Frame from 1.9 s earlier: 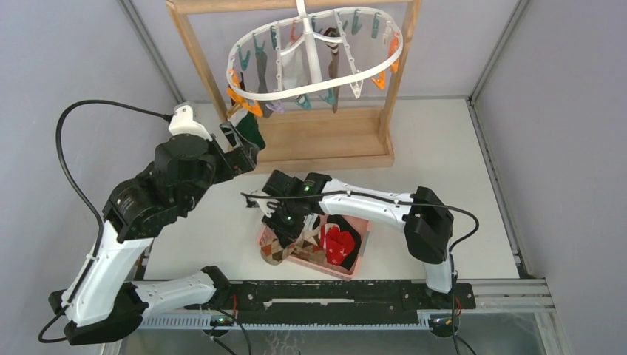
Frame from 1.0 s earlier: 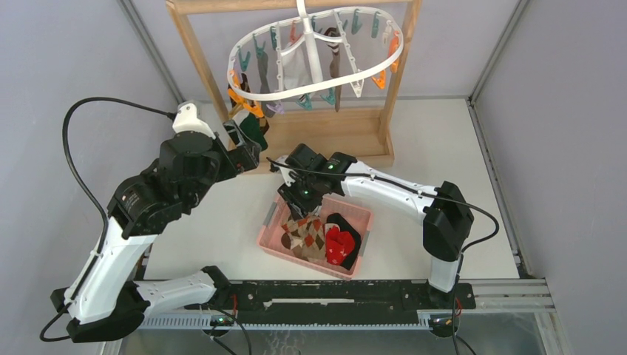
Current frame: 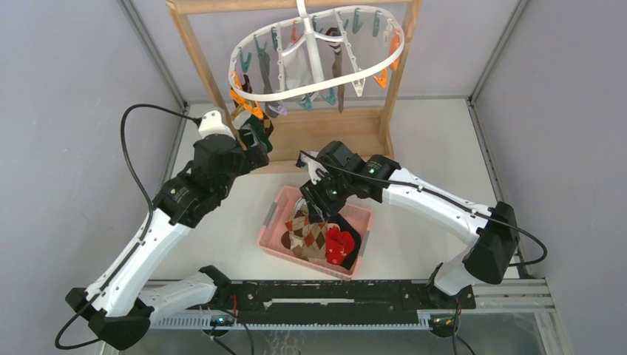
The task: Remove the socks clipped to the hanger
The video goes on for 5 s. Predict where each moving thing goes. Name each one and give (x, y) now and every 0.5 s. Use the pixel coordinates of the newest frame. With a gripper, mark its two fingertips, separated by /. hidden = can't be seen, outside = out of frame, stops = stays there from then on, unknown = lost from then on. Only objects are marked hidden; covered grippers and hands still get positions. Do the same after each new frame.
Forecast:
green sock with white and yellow cuff: (252, 129) (252, 130) (255, 135) (255, 136) (248, 139) (250, 138) (247, 146) (249, 152) (271, 151) (284, 147) (282, 145)
dark brown argyle sock: (255, 109) (251, 107) (252, 108) (251, 107) (251, 114) (249, 111) (252, 116) (246, 125) (255, 130) (251, 128) (248, 125)
robot's left gripper: (234, 155)/(263, 146) (235, 147)/(263, 140) (251, 139)/(262, 137) (258, 137)/(258, 137) (248, 140)/(248, 140) (250, 137)/(250, 137) (249, 146)/(249, 146) (247, 153)/(247, 153) (272, 151)/(272, 151) (290, 146)/(290, 146) (293, 147)/(293, 147)
robot's right gripper: (311, 220)/(320, 212) (316, 222)/(325, 213) (319, 221)/(328, 213) (320, 218)/(329, 211) (320, 208)/(330, 202) (320, 205)/(330, 200) (317, 197)/(327, 193) (310, 190)/(319, 186) (306, 180)/(315, 176) (303, 180)/(315, 173) (295, 180)/(310, 169)

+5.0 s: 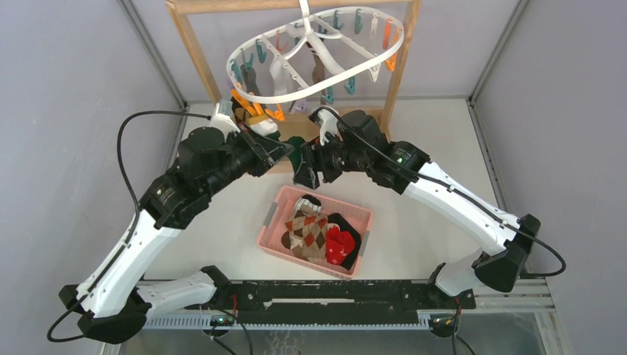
green sock with white and yellow cuff: (282, 145) (281, 148) (285, 156) (289, 157) (293, 157) (296, 159) stops
dark brown argyle sock: (248, 125) (246, 124) (250, 128) (253, 130) (252, 129) (255, 130) stops
robot's left gripper: (292, 147)/(292, 147) (291, 153)/(291, 153) (292, 159)/(292, 159) (297, 159)/(297, 159) (304, 158)/(304, 158) (307, 159)/(307, 159) (299, 168)/(306, 158) (284, 170)/(298, 155) (270, 142)/(287, 123) (264, 127)/(281, 115) (266, 125)/(285, 117)
robot's right gripper: (295, 179)/(311, 168) (299, 170)/(301, 169) (301, 182)/(316, 169) (298, 183)/(316, 164) (292, 184)/(308, 164) (295, 176)/(299, 170) (298, 175)/(298, 175) stops

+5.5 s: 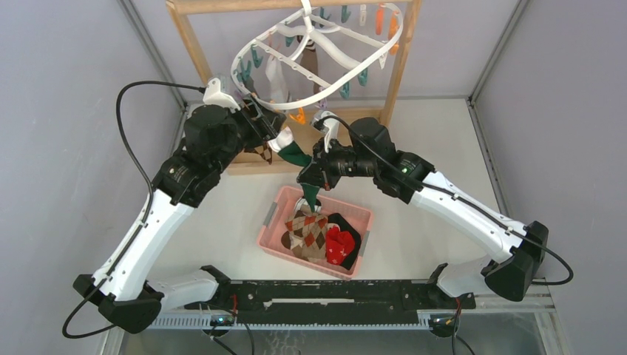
green sock with white and yellow cuff: (299, 161) (299, 161) (297, 162) (302, 183) (310, 205) (310, 224) (300, 245) (296, 250) stops
robot's left gripper: (266, 123)/(283, 116) (268, 117)/(283, 111) (272, 112)/(278, 109) (274, 113)/(279, 110) (272, 115)/(281, 111) (262, 113)/(272, 109) (256, 115)/(269, 110) (242, 130)/(263, 121) (232, 143)/(259, 131) (232, 151)/(262, 141) (231, 147)/(261, 141)
robot's right gripper: (299, 178)/(299, 178) (298, 178)/(298, 178) (299, 180)/(299, 180) (299, 183)/(299, 183) (307, 206)/(307, 206) (307, 227)/(308, 225) (305, 231)/(312, 222) (308, 229)/(317, 219) (310, 228)/(319, 218) (313, 227)/(322, 217) (320, 226)/(329, 216)

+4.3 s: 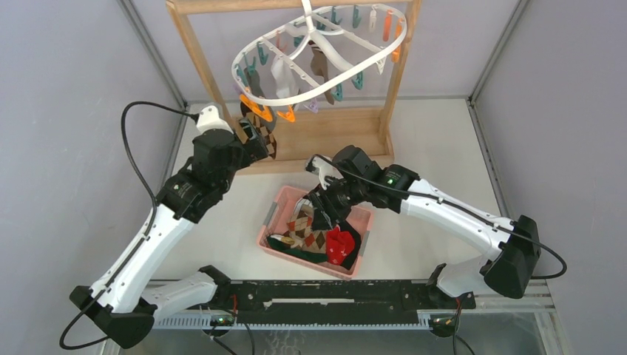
dark brown argyle sock: (259, 129) (254, 126) (257, 126) (249, 126) (253, 127) (247, 128) (242, 129) (251, 128) (246, 130) (250, 118) (247, 120)
robot's left gripper: (233, 149)/(262, 138) (233, 148)/(263, 141) (231, 142)/(260, 136) (229, 136)/(257, 129) (230, 133)/(253, 127) (242, 132)/(244, 131) (228, 134)/(230, 133) (212, 142)/(233, 133) (221, 134)/(247, 124) (228, 121)/(252, 111) (249, 117)/(249, 117)
robot's right gripper: (312, 228)/(321, 217) (317, 226)/(326, 216) (324, 225)/(333, 215) (326, 226)/(335, 216) (329, 227)/(339, 217) (330, 227)/(340, 217) (326, 219)/(336, 210) (326, 216)/(337, 208) (332, 214)/(344, 205) (339, 217)/(352, 209) (338, 217)/(351, 209)

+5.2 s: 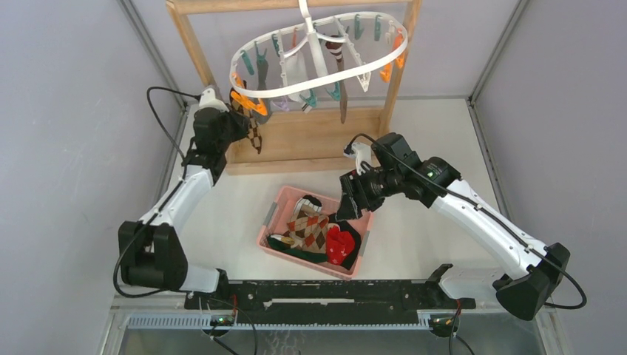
dark brown argyle sock: (246, 121) (231, 121) (234, 138) (236, 135) (263, 130) (270, 134) (270, 139) (270, 144) (271, 154) (273, 160) (276, 166)
robot's left gripper: (247, 119)/(247, 119) (227, 118)/(227, 118) (229, 133)/(229, 133) (235, 125)/(235, 125) (265, 117)/(265, 117) (271, 119)/(271, 119) (268, 134)/(268, 134) (274, 137)/(274, 137) (275, 146)/(275, 146) (279, 155)/(279, 155) (280, 162)/(280, 162)
robot's right gripper: (337, 217)/(351, 208) (334, 213)/(347, 204) (332, 211)/(345, 202) (333, 210)/(345, 202) (331, 203)/(344, 195) (317, 176)/(331, 166) (278, 181)/(295, 162) (273, 178)/(290, 159) (287, 169)/(287, 169) (288, 185)/(302, 167) (283, 189)/(295, 167)

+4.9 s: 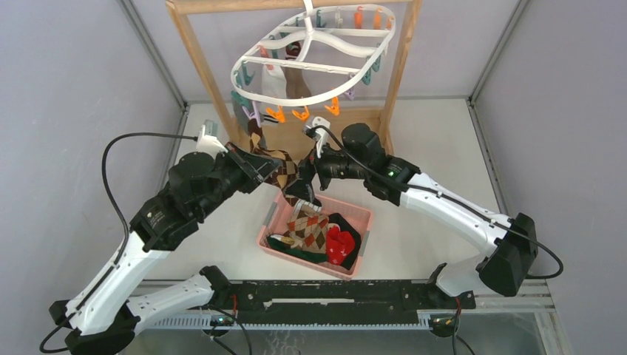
dark brown argyle sock: (276, 165) (274, 171) (278, 170) (285, 165) (288, 173) (291, 177) (294, 181) (295, 183) stops
robot's left gripper: (280, 161)/(280, 161) (280, 164)/(280, 164) (269, 169)/(277, 161) (254, 156)/(269, 145) (245, 122)/(259, 112) (259, 111)/(271, 106) (263, 117)/(273, 114) (270, 115)/(277, 113) (275, 112)/(280, 111) stops
robot's right gripper: (285, 189)/(298, 168) (276, 200)/(280, 184) (283, 196)/(283, 196) (287, 194)/(287, 194) (291, 202)/(291, 202) (296, 211)/(296, 211) (299, 214)/(299, 214) (300, 215)/(300, 215) (301, 216)/(301, 216) (302, 219)/(302, 219) (307, 225)/(307, 225)

